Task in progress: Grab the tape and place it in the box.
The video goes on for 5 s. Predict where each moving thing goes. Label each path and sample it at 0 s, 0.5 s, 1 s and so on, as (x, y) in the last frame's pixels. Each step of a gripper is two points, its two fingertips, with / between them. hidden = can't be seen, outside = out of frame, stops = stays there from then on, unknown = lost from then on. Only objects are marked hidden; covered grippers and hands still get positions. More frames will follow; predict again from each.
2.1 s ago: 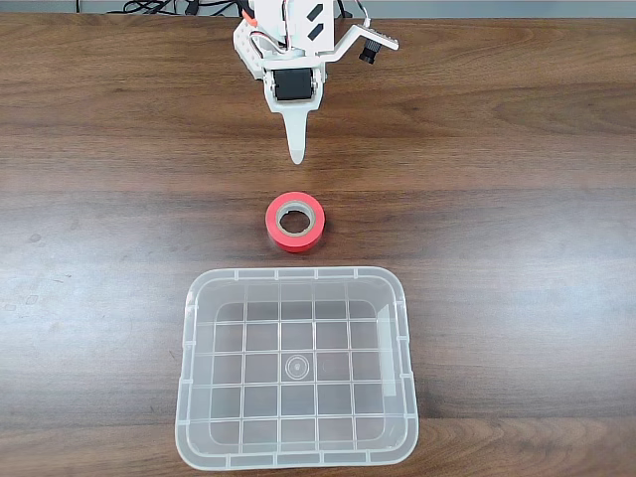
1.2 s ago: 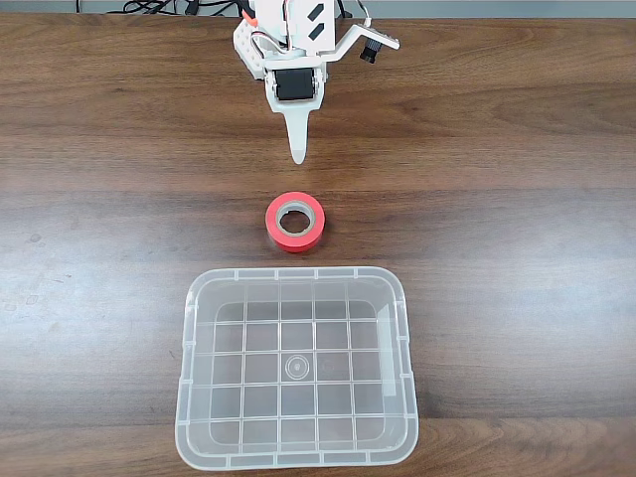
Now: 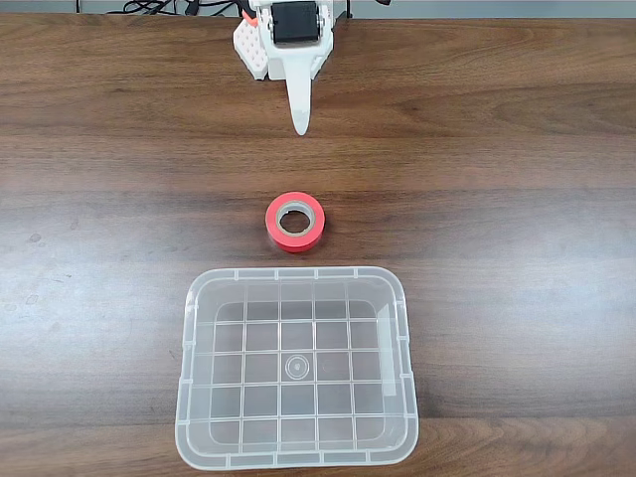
red tape roll: (295, 222) (295, 222) (295, 222) (295, 222) (295, 222) (294, 222) (294, 220) (293, 211) (292, 208) (289, 200) (288, 176)
gripper: (302, 138)/(302, 138) (285, 165)/(285, 165) (285, 201)/(285, 201) (287, 202)/(288, 206) (293, 190)/(297, 204) (294, 203)/(298, 216) (291, 198)/(295, 211) (284, 184)/(288, 198) (284, 186)/(286, 193) (284, 184)/(286, 190) (282, 157)/(284, 163)

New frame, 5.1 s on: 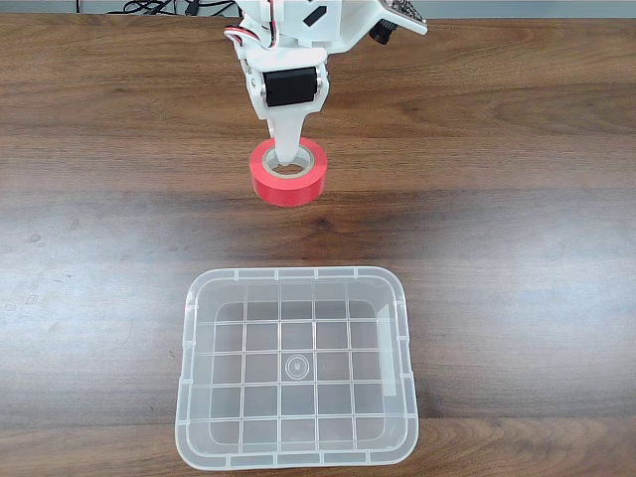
red tape roll: (288, 171) (288, 197) (293, 277) (300, 344) (301, 355) stops
gripper: (282, 155)/(283, 161) (280, 156)/(282, 161) (282, 281)/(284, 287) (296, 313)/(298, 321) (296, 316)/(303, 345) (296, 316)/(303, 348) (301, 237)/(301, 237) (298, 106)/(298, 106) (294, 121)/(294, 121) (294, 163)/(294, 163) (295, 163)/(295, 163)

